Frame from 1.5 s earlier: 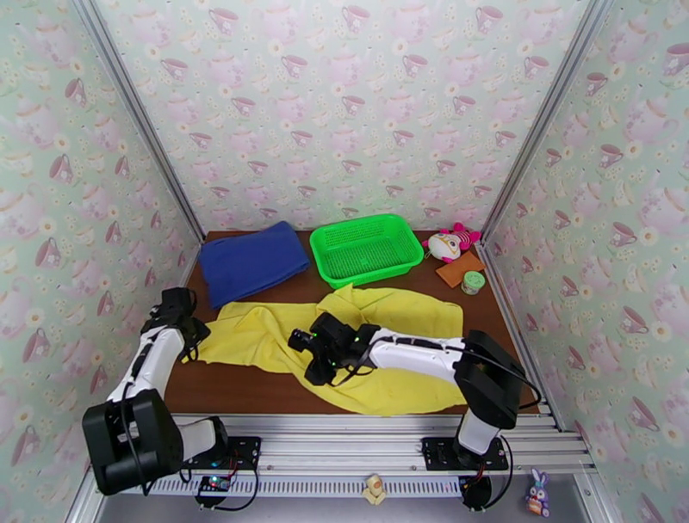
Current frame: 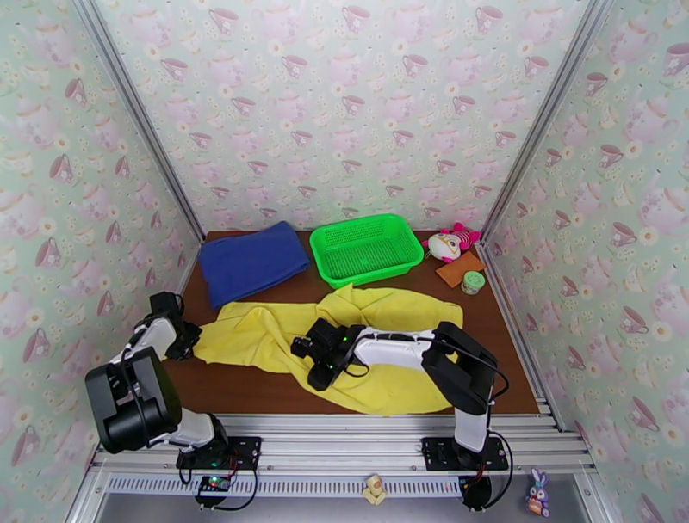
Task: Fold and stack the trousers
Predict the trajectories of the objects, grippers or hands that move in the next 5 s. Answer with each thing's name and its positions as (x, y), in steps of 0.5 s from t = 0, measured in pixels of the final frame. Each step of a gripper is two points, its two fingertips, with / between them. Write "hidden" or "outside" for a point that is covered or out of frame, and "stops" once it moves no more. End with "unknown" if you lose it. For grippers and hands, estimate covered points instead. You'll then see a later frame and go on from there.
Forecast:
left gripper: (194, 351)/(183, 358) (195, 353)/(183, 361) (196, 354)/(184, 363) (194, 357)/(182, 366) (189, 359)/(180, 369) (184, 354)/(179, 361) (190, 313)/(187, 316) (198, 331)/(188, 341) (198, 355)/(185, 367) (194, 358)/(186, 365) (191, 361)/(187, 364)
right gripper: (312, 383)/(321, 390) (310, 383)/(319, 389) (309, 382)/(317, 389) (308, 382)/(317, 388) (308, 382)/(317, 388) (308, 382)/(317, 388) (310, 383)/(318, 389) (320, 364)/(328, 371) (326, 351)/(334, 359) (351, 336)/(356, 344) (381, 316)/(384, 324)

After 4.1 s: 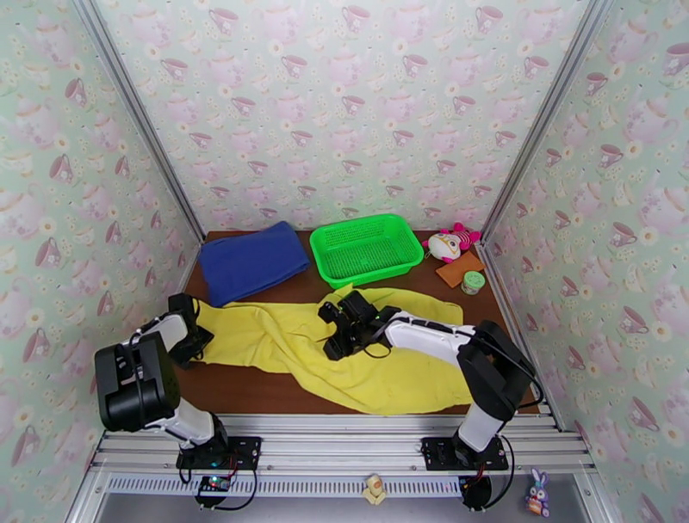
yellow trousers: (340, 347) (344, 350) (346, 354) (342, 360) (339, 361) (337, 361) (334, 360) (329, 357) (320, 350) stops
left gripper: (197, 355)/(185, 366) (193, 358)/(186, 365) (188, 364)/(185, 367) (177, 374)/(174, 380) (183, 357)/(176, 372) (211, 334)/(197, 347) (227, 312)/(216, 320) (206, 280)/(203, 283) (182, 275)/(179, 278) (177, 273)/(174, 276) (174, 271)/(171, 274)
right gripper: (326, 351)/(334, 359) (357, 332)/(362, 340) (384, 316)/(388, 324) (396, 314)/(399, 322) (391, 308)/(393, 319) (380, 311)/(381, 323) (378, 313)/(380, 324) (385, 314)/(388, 321) (385, 312)/(388, 320) (388, 306)/(389, 316) (365, 323)/(366, 334)

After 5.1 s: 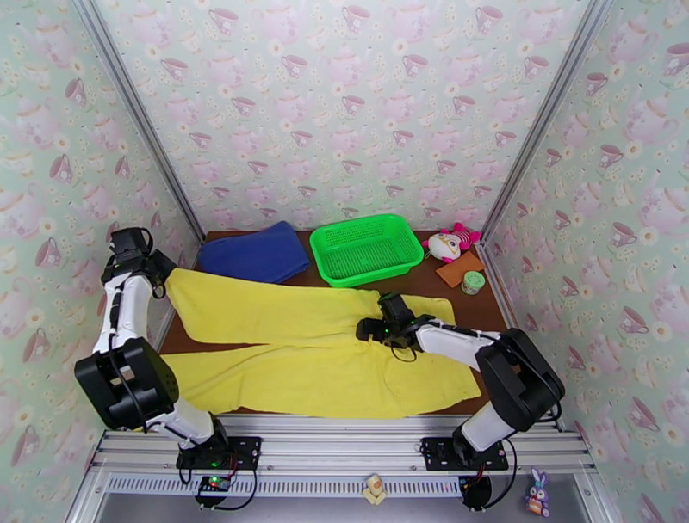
yellow trousers: (314, 349) (314, 349) (314, 349) (314, 349) (317, 348) (320, 344) (329, 335) (329, 339) (326, 350) (324, 354) (323, 358)
left gripper: (173, 270)/(170, 273) (174, 270)/(171, 273) (174, 270)/(171, 273) (174, 270)/(171, 273) (172, 272)/(169, 275) (165, 275)/(161, 279) (161, 278)/(158, 281) (160, 295)/(157, 299) (151, 329)/(149, 333) (152, 341)/(151, 346) (154, 354)/(153, 358)
right gripper: (358, 328)/(361, 339) (397, 306)/(403, 316) (431, 288)/(439, 299) (434, 296)/(445, 307) (438, 288)/(441, 293) (460, 282)/(463, 287) (475, 271)/(479, 275) (469, 279)/(472, 283) (468, 294)/(471, 299) (473, 303)/(476, 307) (478, 311)/(481, 315)

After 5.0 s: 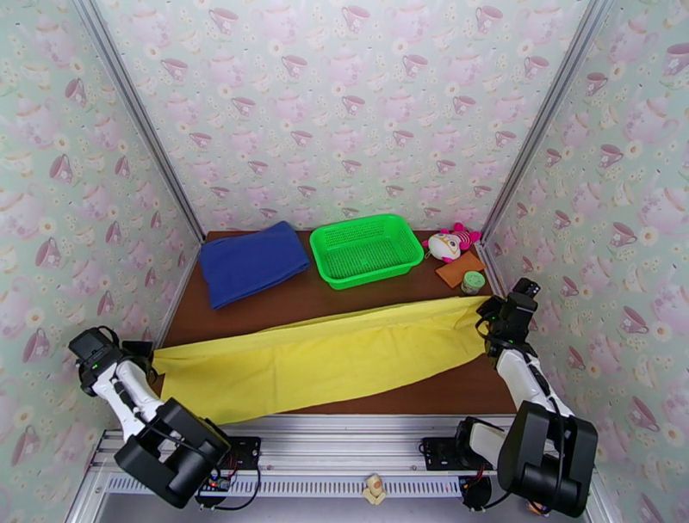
left gripper: (154, 354)/(153, 358) (161, 378)/(160, 382) (166, 384)/(168, 396) (188, 347)/(188, 367) (222, 313)/(214, 325) (230, 327)/(223, 336) (237, 341)/(231, 348) (226, 315)/(217, 326) (306, 337)/(303, 344) (295, 330)/(292, 338) (292, 330)/(289, 338)
right gripper: (478, 311)/(481, 315) (483, 317)/(486, 321) (494, 319)/(494, 329) (470, 306)/(471, 321) (421, 290)/(426, 302) (427, 293)/(433, 304) (433, 295)/(440, 306) (466, 320)/(475, 331) (467, 321)/(475, 331) (466, 312)/(472, 319) (472, 309)/(479, 319)

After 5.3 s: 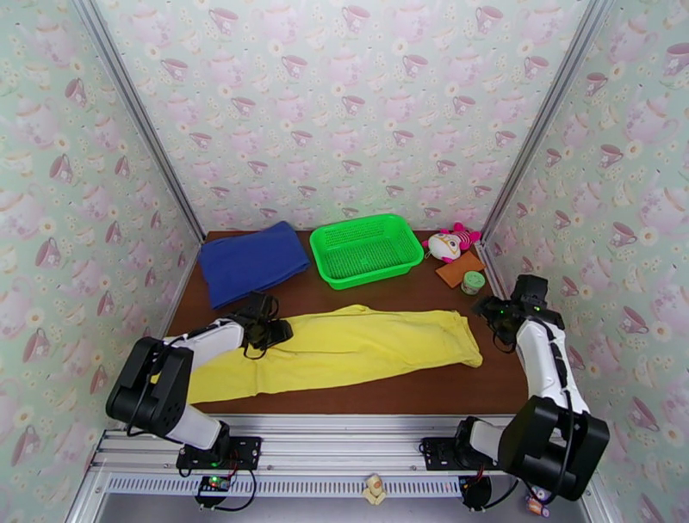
left gripper: (291, 330)/(287, 338) (290, 333)/(287, 340) (289, 337)/(285, 345) (286, 341)/(283, 349) (286, 344)/(283, 351) (284, 347)/(281, 355) (282, 349)/(279, 357) (282, 345)/(277, 354) (277, 345)/(271, 355) (277, 349)/(270, 357) (271, 354)/(264, 363)
right gripper: (475, 307)/(483, 319) (461, 342)/(470, 357) (461, 325)/(466, 335) (452, 282)/(456, 287) (451, 296)/(455, 300) (455, 319)/(459, 323) (451, 329)/(456, 336) (407, 301)/(411, 312) (325, 320)/(329, 329) (315, 331)/(322, 343) (313, 356)/(321, 368)

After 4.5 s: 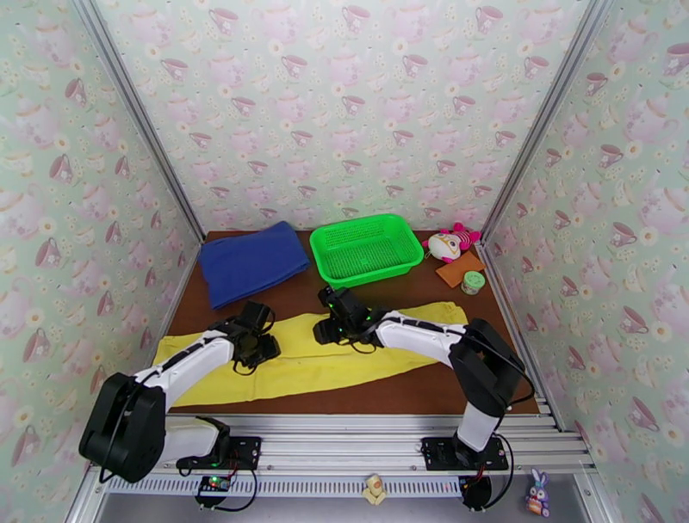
yellow trousers: (312, 353) (312, 353) (312, 353) (312, 353) (312, 353) (312, 353) (312, 353) (316, 353) (328, 350) (334, 345) (334, 345)
left gripper: (277, 349)/(270, 357) (271, 354)/(264, 363) (265, 359)/(258, 369) (265, 359)/(258, 369) (264, 361)/(257, 371) (263, 368)/(257, 377) (270, 365)/(263, 374) (287, 342)/(281, 350) (296, 334)/(290, 342) (294, 321)/(289, 328) (287, 330)/(278, 335)
right gripper: (315, 331)/(322, 343) (313, 356)/(321, 368) (310, 381)/(321, 392) (310, 382)/(321, 392) (311, 383)/(322, 393) (313, 387)/(324, 396) (313, 381)/(323, 391) (307, 356)/(313, 365) (337, 351)/(343, 361) (351, 337)/(355, 347) (315, 330)/(320, 340)

